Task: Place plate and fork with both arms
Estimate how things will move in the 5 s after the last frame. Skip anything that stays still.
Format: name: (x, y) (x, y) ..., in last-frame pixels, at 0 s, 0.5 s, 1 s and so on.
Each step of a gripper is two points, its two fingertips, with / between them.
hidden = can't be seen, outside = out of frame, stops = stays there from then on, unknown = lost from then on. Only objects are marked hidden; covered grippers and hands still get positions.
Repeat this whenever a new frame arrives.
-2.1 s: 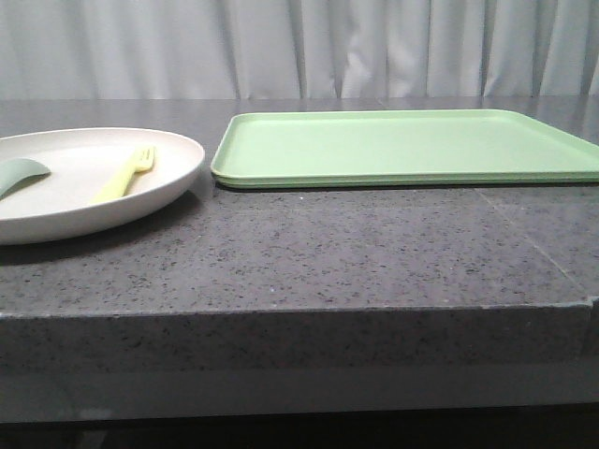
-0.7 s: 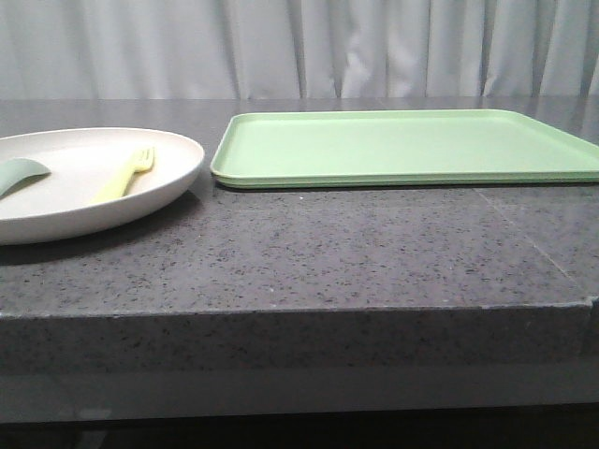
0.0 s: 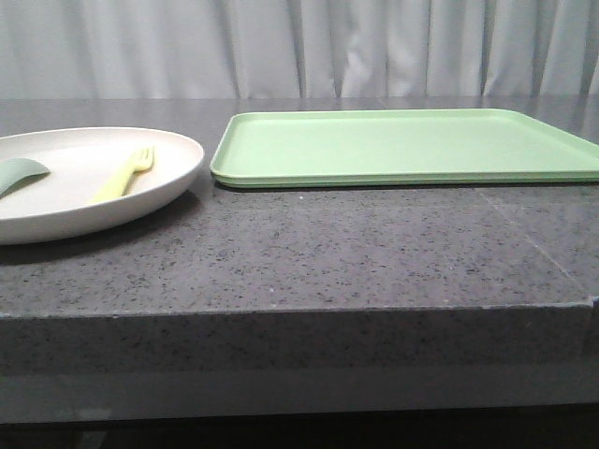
white round plate: (67, 184) (67, 184) (67, 184) (67, 184) (67, 184) (67, 184) (67, 184) (67, 184) (62, 183) (59, 173) (90, 114)
yellow plastic fork: (124, 176) (124, 176) (124, 176) (124, 176) (124, 176) (124, 176) (124, 176) (124, 176) (118, 177) (115, 168) (152, 111)
grey-green spoon: (9, 178) (9, 178) (9, 178) (9, 178) (9, 178) (9, 178) (9, 178) (9, 178) (7, 174) (6, 161) (37, 107)

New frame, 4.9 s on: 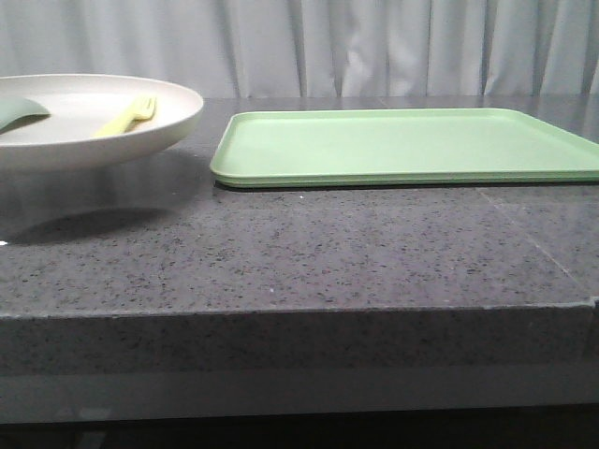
white round plate: (62, 123) (263, 64) (378, 105) (384, 133) (389, 136) stops
yellow plastic fork: (124, 119) (323, 62) (424, 106) (424, 137) (430, 138) stops
grey-green spoon: (7, 115) (215, 62) (325, 101) (337, 126) (343, 132) stops
robot's left gripper: outside (149, 60)/(152, 59) (274, 107)/(277, 105) (274, 116)/(282, 110) (270, 117)/(278, 111) (206, 72)/(207, 72) (111, 43)/(111, 43) outside outside outside outside
robot's right gripper: outside outside outside outside outside outside outside outside outside outside (417, 48)/(477, 59)

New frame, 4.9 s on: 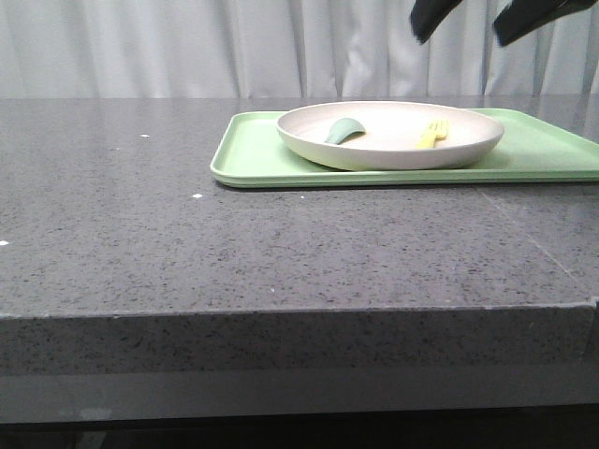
yellow plastic fork: (430, 138) (430, 138) (429, 138) (429, 136) (444, 110) (485, 82) (530, 116) (536, 138) (532, 143) stops
robot's right gripper: (435, 23)/(498, 33) (412, 109)/(471, 115) (405, 128)/(461, 134) (426, 131)/(435, 132) (429, 118)/(438, 119) (503, 57)/(512, 57) (523, 111)/(532, 111) (518, 131)/(537, 130) (549, 9)/(576, 8) outside outside

